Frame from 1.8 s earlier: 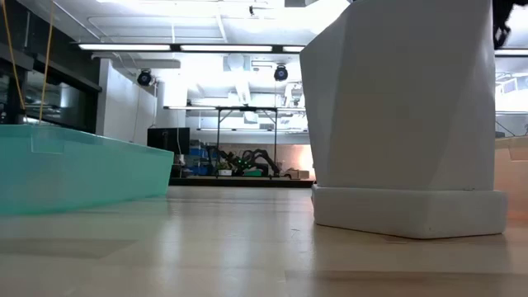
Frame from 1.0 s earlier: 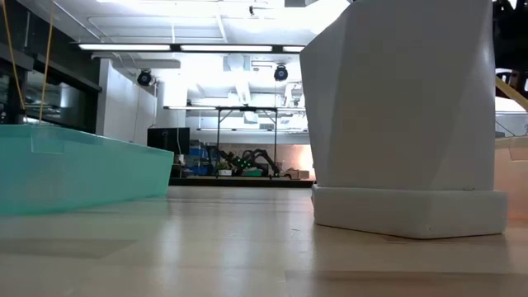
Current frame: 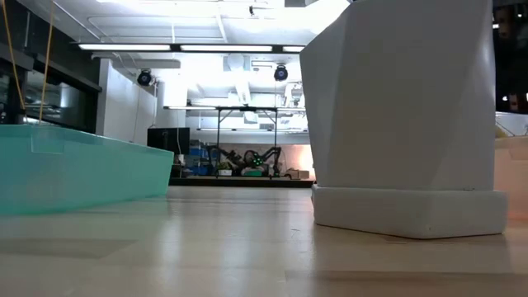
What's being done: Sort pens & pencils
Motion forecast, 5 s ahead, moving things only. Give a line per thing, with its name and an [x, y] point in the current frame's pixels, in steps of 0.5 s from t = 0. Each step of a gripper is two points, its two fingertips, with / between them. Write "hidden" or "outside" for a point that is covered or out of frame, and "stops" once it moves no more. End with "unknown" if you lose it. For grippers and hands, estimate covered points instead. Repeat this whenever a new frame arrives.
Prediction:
robot's right gripper: [463, 116]/[463, 116] [460, 139]/[460, 139] [441, 152]/[441, 152] [430, 148]/[434, 155] [409, 108]/[412, 119] [388, 5]/[386, 21] outside outside outside outside outside

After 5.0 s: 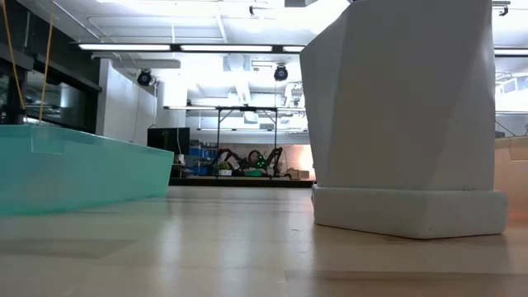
robot's left gripper: outside outside outside outside [131, 15]/[134, 12] [133, 25]/[137, 23] [145, 55]/[145, 53] [146, 74]/[142, 73] stops

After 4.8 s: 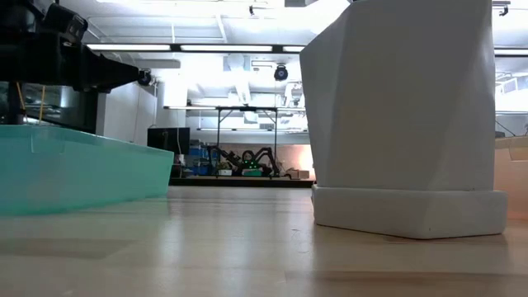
robot's right gripper: outside outside outside outside outside [408, 42]/[402, 51] [402, 77]/[397, 84] [403, 86]/[398, 93] stops

